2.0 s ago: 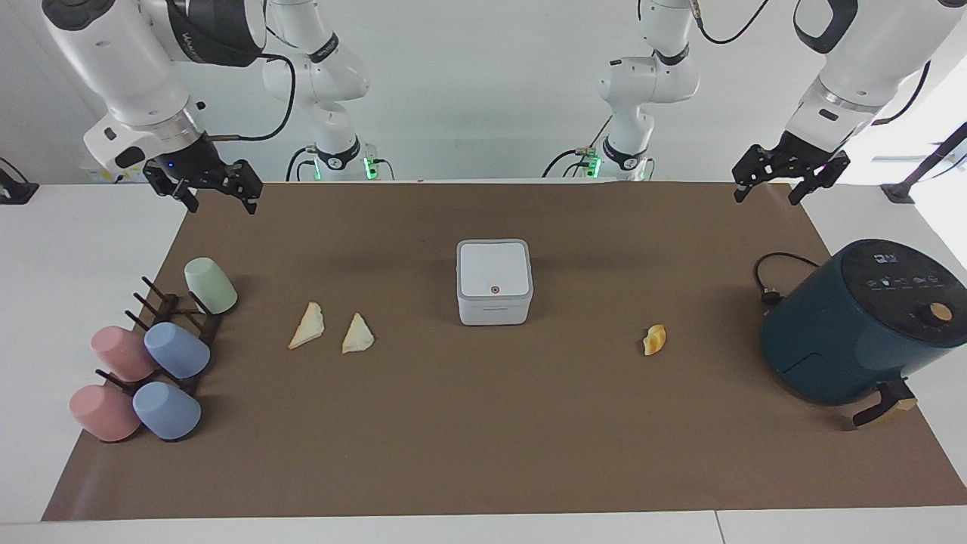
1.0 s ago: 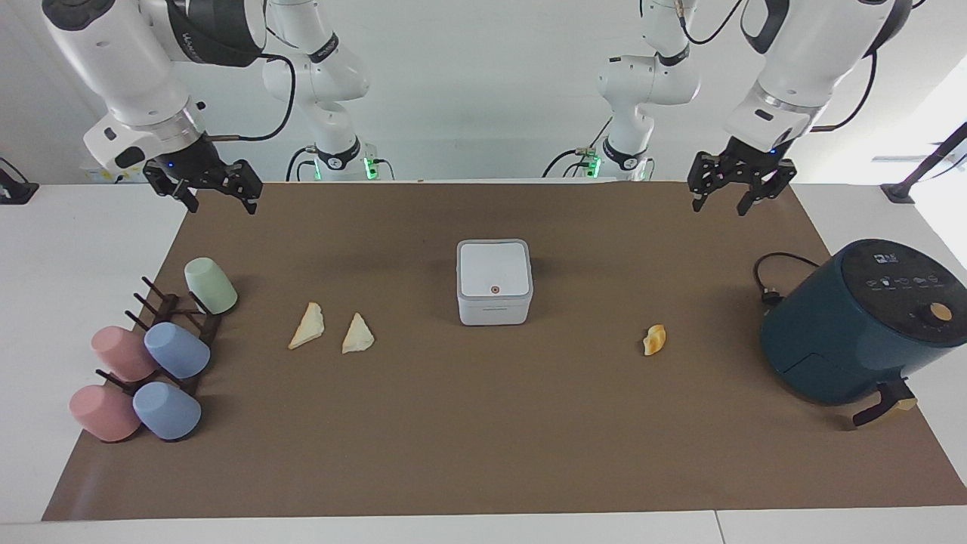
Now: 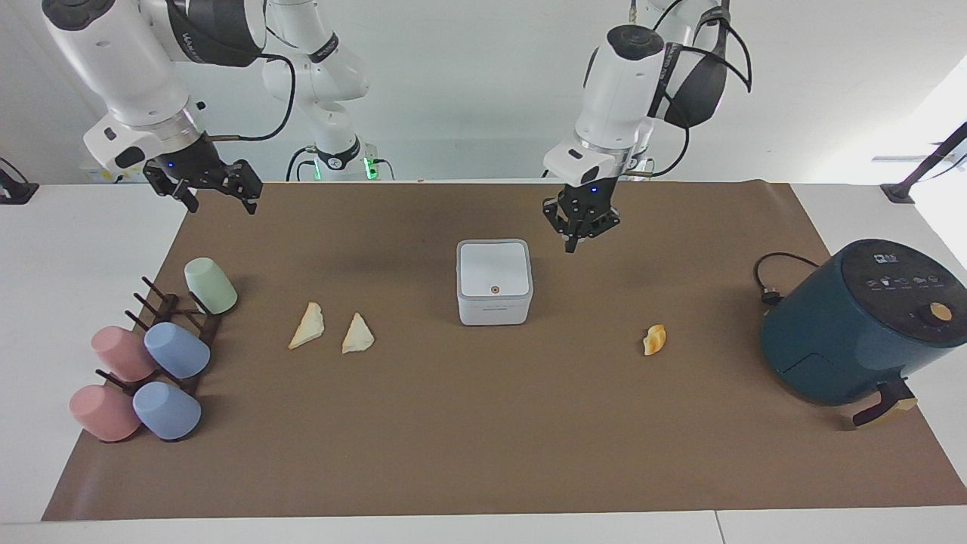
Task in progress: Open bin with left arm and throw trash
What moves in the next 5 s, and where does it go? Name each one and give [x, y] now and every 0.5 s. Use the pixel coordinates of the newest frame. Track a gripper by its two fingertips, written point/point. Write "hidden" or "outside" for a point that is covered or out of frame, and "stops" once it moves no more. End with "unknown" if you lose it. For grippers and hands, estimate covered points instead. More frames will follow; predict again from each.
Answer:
robot's left gripper: [569, 251]/[569, 251] [508, 281]/[509, 281] [493, 288]/[494, 288] [494, 291]/[495, 291] [494, 291]/[495, 291] [507, 269]/[508, 269] [564, 213]/[564, 213] [615, 217]/[643, 218] [682, 232]/[728, 234] [694, 263]/[740, 264] [662, 324]/[707, 326]
robot's right gripper: [197, 208]/[251, 210] [197, 208]/[251, 210] [197, 208]/[251, 210] [197, 208]/[251, 210] [197, 208]/[251, 210] [188, 207]/[241, 210] [233, 248]/[285, 245] [285, 300]/[330, 295] [287, 310]/[330, 304] [291, 320]/[328, 312] [299, 321]/[324, 315]

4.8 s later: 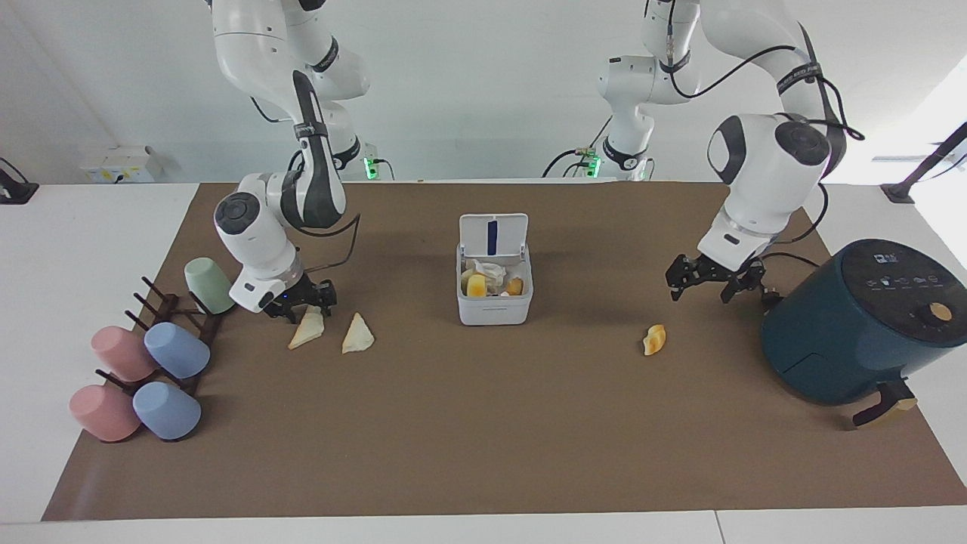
long pale food scrap: [308, 326] [304, 330] [305, 333] [404, 312] [488, 299] [502, 292] stops
orange food scrap: [654, 340] [654, 340] [654, 340] [656, 340] [672, 320] [688, 285] [692, 255] [675, 255] [631, 264] [543, 278] [509, 264]
robot's left gripper: [677, 300]/[723, 302] [647, 334]/[691, 337] [641, 338]/[668, 341] [654, 339]/[659, 339] [678, 308]/[682, 309] [696, 261]/[700, 261] [693, 251]/[697, 251] [680, 250]/[684, 250] [629, 262]/[632, 263] [539, 278]/[542, 279] [498, 260]/[503, 262]
robot's right gripper: [295, 320]/[328, 314] [304, 320]/[313, 318] [304, 318]/[309, 316] [421, 298]/[426, 297] [502, 286]/[507, 285] [509, 281]/[514, 280] [503, 273]/[508, 273] [485, 275]/[515, 275] [462, 277]/[508, 278] [363, 324]/[411, 316] [342, 329]/[383, 321]

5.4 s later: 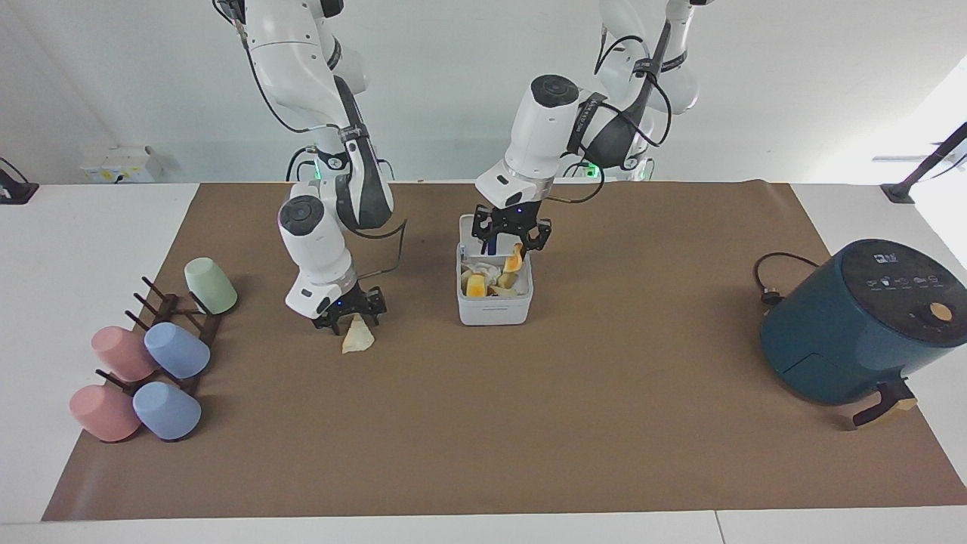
triangular pale food scrap: [358, 335] [358, 337] [356, 336] [370, 323] [443, 296] [491, 286] [505, 282] [503, 276] [496, 274] stops
robot's left gripper: [484, 254]/[518, 261] [481, 250]/[524, 258] [461, 244]/[504, 251] [551, 244]/[596, 246] [630, 232]/[676, 234] [693, 216]/[742, 218] [735, 205]/[784, 205] [747, 198]/[798, 197] [746, 204]/[796, 203] [749, 199]/[798, 198] [749, 195]/[799, 194]
robot's right gripper: [339, 332]/[375, 323] [347, 333]/[364, 329] [353, 330]/[363, 328] [352, 312]/[358, 311] [445, 284]/[452, 284] [501, 277]/[508, 277] [497, 272]/[518, 271] [488, 271]/[522, 270] [378, 295]/[426, 295] [236, 247]/[290, 245] [203, 213]/[257, 213]

